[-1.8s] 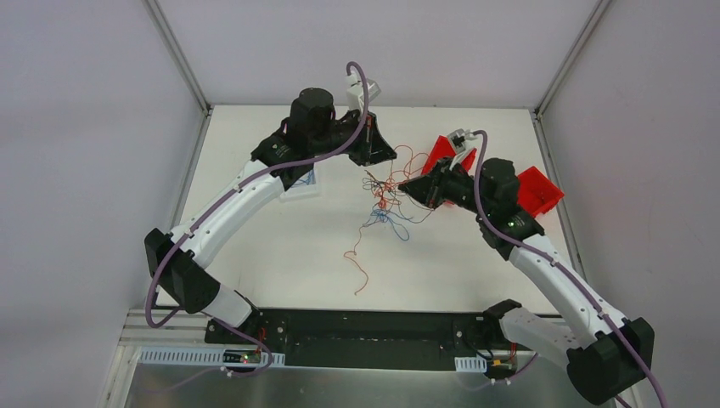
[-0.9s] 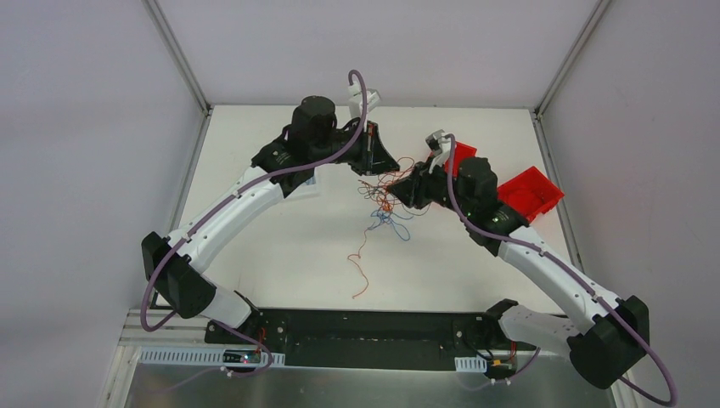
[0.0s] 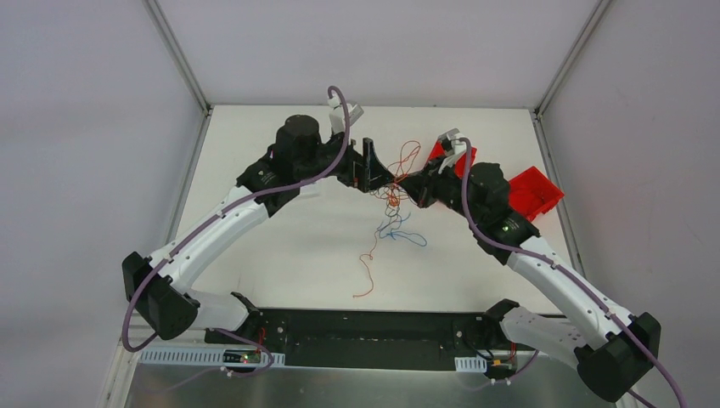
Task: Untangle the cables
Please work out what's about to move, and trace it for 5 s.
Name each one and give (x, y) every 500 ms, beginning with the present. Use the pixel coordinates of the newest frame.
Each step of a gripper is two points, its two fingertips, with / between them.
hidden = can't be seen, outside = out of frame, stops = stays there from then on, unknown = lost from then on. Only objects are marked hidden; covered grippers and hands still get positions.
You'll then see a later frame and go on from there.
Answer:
thin orange cable: (401, 169) (401, 165) (413, 160) (382, 209) (381, 206) (376, 204) (375, 199) (406, 204) (486, 225) (452, 206) (446, 159)
knotted orange cable: (378, 234) (378, 233) (380, 231) (346, 238) (346, 230) (348, 231) (349, 231) (343, 233) (325, 237) stops
blue cable: (399, 231) (399, 228) (398, 231) (381, 232) (354, 234) (356, 234) (356, 235) (353, 236) (343, 237) (335, 235) (334, 234)
black cable: (386, 196) (387, 195) (385, 192) (321, 209) (322, 211) (324, 212) (326, 212) (315, 213) (294, 216) (298, 219) (301, 219)
robot's left gripper: (375, 166)/(396, 177) (368, 178)/(381, 199) (375, 183)/(375, 183) (306, 213)/(306, 213) (316, 213)/(316, 213) (317, 213)/(317, 213) (317, 212)/(317, 212) (302, 210)/(302, 210) (267, 212)/(267, 212) (282, 216)/(282, 216) (288, 214)/(288, 214)
robot's right gripper: (397, 179)/(397, 179) (396, 175)/(396, 175) (410, 170)/(410, 170) (501, 167)/(501, 167) (425, 184)/(446, 194) (363, 200)/(378, 220) (351, 197)/(352, 199) (443, 179)/(443, 179) (517, 197)/(517, 197) (466, 170)/(466, 170) (453, 112)/(453, 112)

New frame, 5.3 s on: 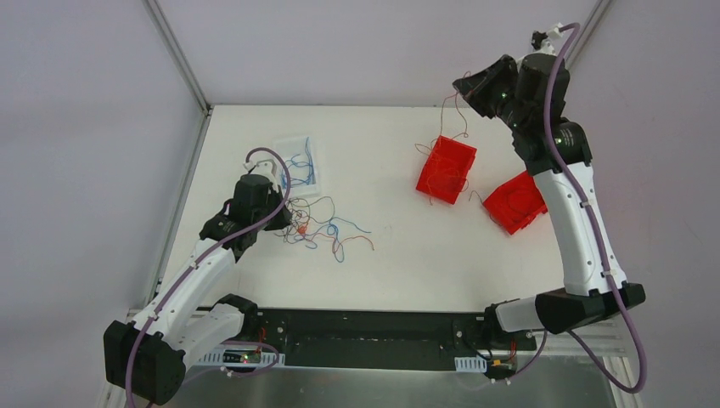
thin orange cable: (447, 133) (461, 114) (455, 148) (450, 167) (447, 173) stops
knotted orange cable: (323, 234) (324, 234) (324, 234) (324, 234) (324, 234) (326, 234) (350, 234) (360, 232) (359, 227) (356, 221) (353, 218)
blue cable: (335, 234) (335, 234) (335, 234) (335, 234) (335, 234) (335, 234) (353, 237) (358, 239) (359, 236) (360, 234) (359, 231)
black cable: (304, 218) (306, 218) (306, 218) (306, 218) (306, 218) (309, 215) (330, 212) (342, 208) (344, 203) (343, 197) (342, 195)
robot's left gripper: (290, 214)/(290, 214) (293, 213)/(293, 213) (294, 213)/(294, 213) (295, 213)/(295, 213) (294, 213)/(294, 213) (302, 212)/(302, 212) (326, 204)/(326, 204) (337, 198)/(337, 198) (338, 193)/(338, 193) (336, 186)/(336, 186) (337, 185)/(337, 185)
robot's right gripper: (457, 83)/(457, 83) (478, 58)/(478, 58) (465, 115)/(465, 115) (456, 132)/(456, 132) (443, 150)/(443, 150) (448, 166)/(450, 167) (421, 160)/(446, 166) (391, 204)/(411, 205) (375, 233)/(388, 230) (358, 244)/(374, 237) (342, 229)/(359, 225)

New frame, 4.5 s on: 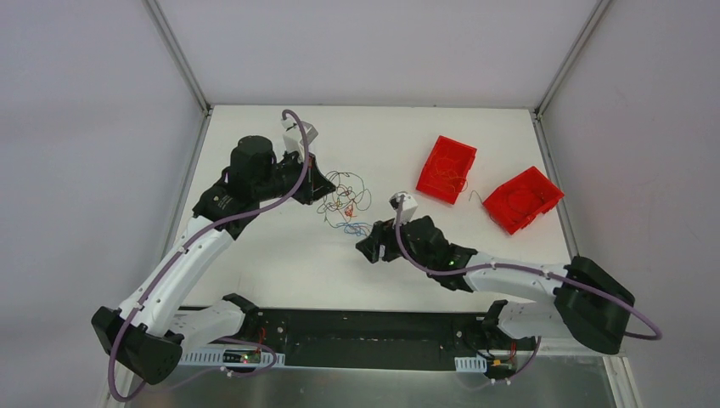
knotted orange cable: (356, 221) (353, 217) (353, 209) (354, 201) (328, 171) (268, 173) (286, 200) (300, 218) (312, 223) (345, 242) (349, 244)
blue cable: (360, 233) (359, 231) (358, 226) (361, 227) (408, 236) (420, 217) (428, 216) (429, 220) (427, 224) stops
black cable: (343, 196) (342, 195) (342, 191) (342, 185) (314, 163) (295, 177) (291, 201) (310, 227) (317, 227) (339, 237) (347, 242)
robot's left gripper: (336, 185)/(336, 185) (337, 185)/(337, 185) (336, 181)/(336, 181) (332, 166)/(332, 166) (267, 121)/(267, 121) (214, 132)/(214, 132) (274, 161)/(274, 161) (297, 193)/(297, 193) (309, 198)/(309, 198) (344, 221)/(344, 221) (344, 214)/(344, 214)
robot's right gripper: (356, 244)/(373, 238) (342, 228)/(358, 225) (350, 222)/(350, 222) (360, 231)/(360, 231) (415, 250)/(415, 250) (467, 241)/(467, 241) (454, 237)/(454, 237) (436, 232)/(455, 240) (443, 221)/(472, 236) stops

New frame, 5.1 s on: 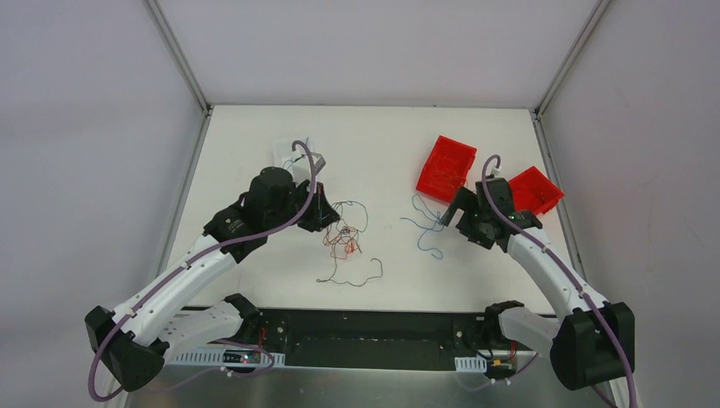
knotted orange cable: (347, 242) (341, 240) (336, 240) (326, 243) (331, 260) (334, 268) (331, 261) stops
blue cable: (426, 225) (426, 225) (426, 225) (410, 218) (389, 174) (389, 172) (393, 179) (377, 192) (368, 210) stops
black cable: (348, 242) (344, 239) (342, 238) (337, 247) (342, 265) (344, 281) stops
robot's left gripper: (340, 215)/(340, 215) (334, 211)/(334, 211) (331, 210)/(331, 210) (318, 219)/(318, 219) (325, 239)/(345, 242) (314, 214)/(341, 228) (323, 179)/(350, 201) (332, 166)/(357, 192) (352, 171)/(369, 202) (352, 164)/(368, 199) (367, 171)/(379, 203)
robot's right gripper: (442, 221)/(469, 237) (431, 225)/(460, 238) (428, 221)/(448, 227) (421, 214)/(421, 214) (396, 172)/(396, 172) (395, 171)/(395, 171) (401, 177)/(401, 177) (385, 189)/(385, 189) (367, 199)/(367, 199) stops

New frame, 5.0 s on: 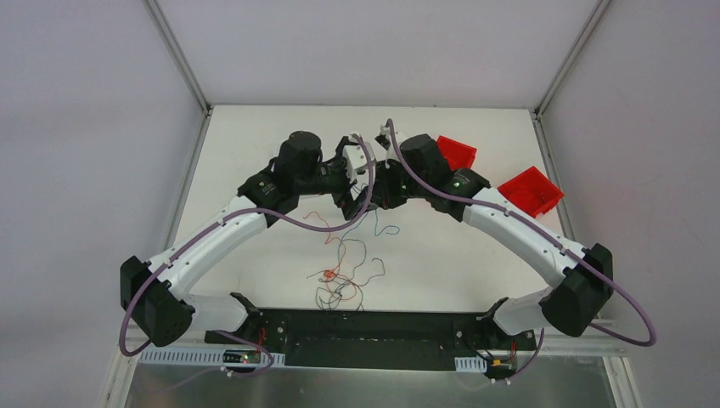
blue cable: (368, 212) (369, 199) (367, 192) (343, 183) (307, 173) (297, 169) (298, 170) (300, 169) stops
robot's left gripper: (367, 171)/(380, 204) (369, 179)/(383, 208) (373, 185)/(381, 198) (369, 189)/(369, 189) (306, 170)/(306, 170) (285, 154)/(285, 154) (307, 160)/(309, 160) (290, 144)/(318, 142) (278, 168)/(308, 164) (315, 241)/(341, 240) (333, 243)/(348, 242)
robot's right gripper: (367, 200)/(367, 200) (370, 188)/(370, 188) (371, 182)/(371, 182) (371, 186)/(390, 186) (401, 184)/(423, 188) (409, 188)/(431, 192) (415, 192)/(438, 197) (418, 197)/(442, 202) (417, 206)/(441, 211) (402, 229)/(425, 233) (388, 253)/(410, 252)

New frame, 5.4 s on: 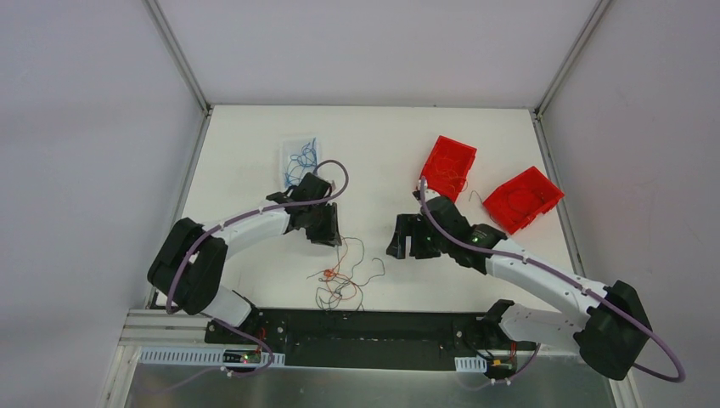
knotted orange cable: (334, 263) (334, 263) (335, 259) (341, 248) (351, 232) (355, 201) (367, 187) (373, 185) (370, 189) (340, 180) (406, 210)
black cable: (344, 282) (344, 282) (344, 282) (344, 281) (348, 275) (352, 244) (357, 225) (364, 229) (357, 230) (375, 215) (429, 224)
robot's left gripper: (336, 242)/(341, 242) (321, 236)/(342, 229) (331, 237)/(332, 237) (341, 216)/(341, 216) (357, 205)/(357, 205) (352, 174)/(352, 174) (361, 148)/(361, 148) (362, 149)/(362, 149) (361, 150)/(361, 150) (298, 141)/(298, 141) (216, 146)/(216, 146)
robot's right gripper: (388, 251)/(409, 250) (390, 253)/(411, 252) (390, 253)/(412, 252) (379, 255)/(400, 253) (355, 245)/(369, 237) (372, 234)/(372, 234) (367, 217)/(387, 212) (361, 201)/(379, 203) (368, 197)/(374, 199) (412, 203)/(412, 203) (480, 228)/(480, 228)

